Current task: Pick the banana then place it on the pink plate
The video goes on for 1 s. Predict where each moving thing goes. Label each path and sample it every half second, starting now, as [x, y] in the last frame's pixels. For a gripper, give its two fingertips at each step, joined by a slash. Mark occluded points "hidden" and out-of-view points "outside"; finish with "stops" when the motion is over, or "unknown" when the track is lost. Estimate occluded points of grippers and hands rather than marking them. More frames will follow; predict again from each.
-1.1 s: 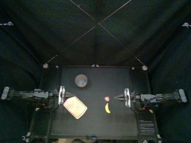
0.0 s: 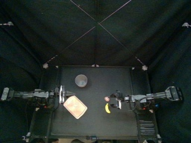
right gripper: [110, 105]/[110, 96] [115, 112]/[114, 109] [112, 110]/[111, 105]

